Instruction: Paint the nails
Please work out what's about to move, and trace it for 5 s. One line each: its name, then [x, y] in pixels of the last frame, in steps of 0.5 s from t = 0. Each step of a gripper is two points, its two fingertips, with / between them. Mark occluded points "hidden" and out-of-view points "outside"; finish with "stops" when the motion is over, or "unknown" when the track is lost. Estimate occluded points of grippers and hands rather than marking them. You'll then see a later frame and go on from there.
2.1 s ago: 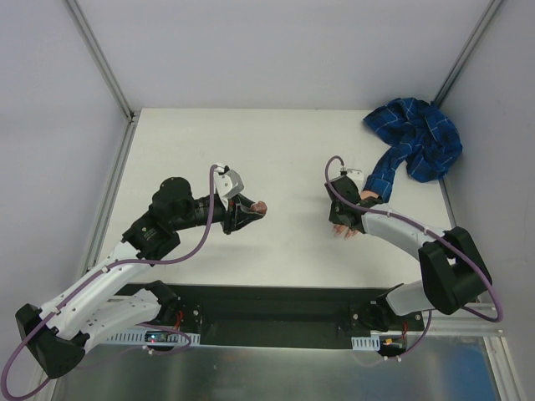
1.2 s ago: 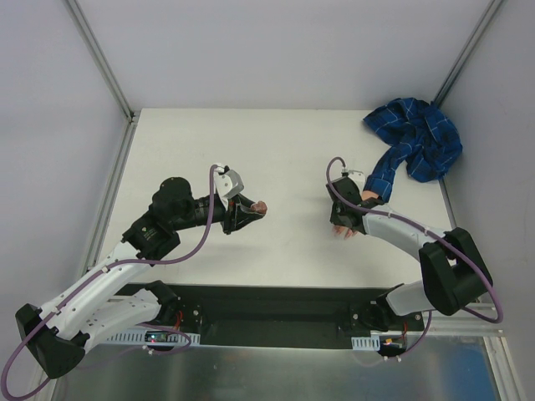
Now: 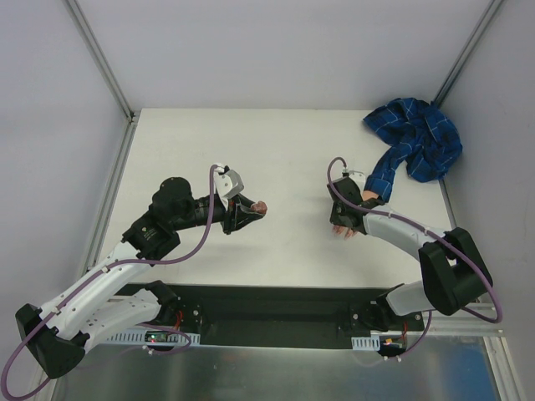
pink nail polish bottle: [259, 207] [259, 207] [259, 207] [259, 207] [259, 207] [259, 207] [259, 207] [259, 207] [259, 207] [265, 215] [269, 233]
robot's left gripper: [261, 207]/[263, 212] [261, 207]/[263, 212] [261, 207]/[263, 212] [261, 207]/[263, 212] [261, 207]/[263, 212] [261, 207]/[263, 212] [261, 207]/[263, 212] [261, 207]/[263, 212] [261, 207]/[263, 212] [267, 215]/[268, 219] [273, 232]/[273, 238]
robot's right gripper: [337, 217]/[339, 218] [336, 214]/[338, 214] [336, 218]/[339, 218] [338, 215]/[340, 216] [334, 217]/[337, 217] [337, 217]/[340, 217] [334, 220]/[336, 220] [336, 219]/[339, 219] [334, 212]/[337, 213] [328, 216]/[330, 216] [288, 217]/[291, 215]

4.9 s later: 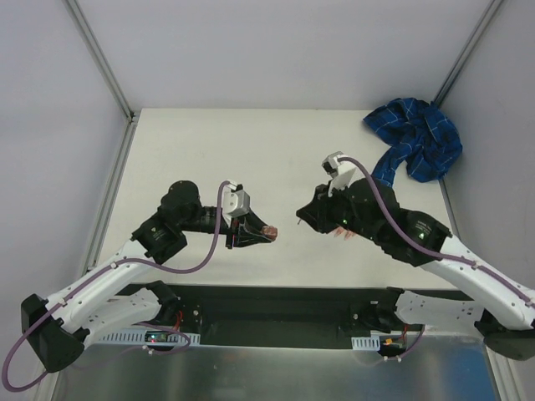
pink nail polish bottle: [269, 232] [271, 237] [271, 237] [271, 237] [271, 237] [271, 237] [269, 237] [268, 237] [269, 242] [269, 257] [269, 259]
nail polish brush cap: [301, 217] [277, 220] [275, 221] [275, 225] [274, 226] [273, 228] hidden hidden [273, 235] [273, 250] [271, 252]
robot's left gripper: [272, 231]/[273, 236] [274, 236]/[274, 241] [274, 236]/[274, 241] [274, 235]/[274, 240] [274, 235]/[274, 241] [274, 236]/[274, 241] [273, 235]/[273, 240] [271, 237]/[271, 242] [276, 243]/[275, 248] [274, 258]/[271, 263] [273, 259]/[271, 263]
robot's right gripper: [298, 211]/[301, 210] [274, 214]/[276, 212] [272, 214]/[274, 212] [272, 218]/[274, 216] [271, 220]/[273, 218] [270, 223]/[273, 221] [266, 229]/[269, 227] [264, 233]/[272, 229] [277, 240]/[295, 218] [272, 253]/[273, 239] [268, 252]/[268, 248]

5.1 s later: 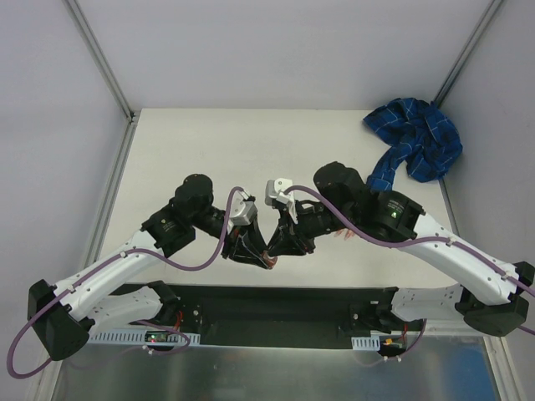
pink nail polish bottle: [269, 259] [260, 232] [263, 229] [269, 244] [265, 244] [257, 232] [260, 236] [265, 243] [271, 250] [258, 232] [255, 226]
nail polish brush cap: [271, 253] [267, 233] [273, 226] [274, 237] hidden hidden hidden hidden [273, 244] hidden hidden
robot's left gripper: [273, 258]/[271, 263] [262, 226]/[263, 230] [263, 219]/[265, 224] [275, 247]/[274, 252] [274, 252]/[272, 257] [264, 232]/[265, 237] [261, 219]/[262, 224] [274, 242]/[273, 247] [274, 249]/[273, 253] [264, 230]/[265, 235] [266, 223]/[268, 228]
robot's right gripper: [268, 252]/[268, 248] [261, 221]/[264, 219] [256, 217]/[271, 210] [281, 237]/[290, 217] [265, 247]/[266, 243] [258, 229]/[259, 227] [255, 218]/[270, 213] [272, 240]/[285, 218] [268, 242]/[269, 239] [260, 225]/[263, 224] [260, 219]/[278, 213]

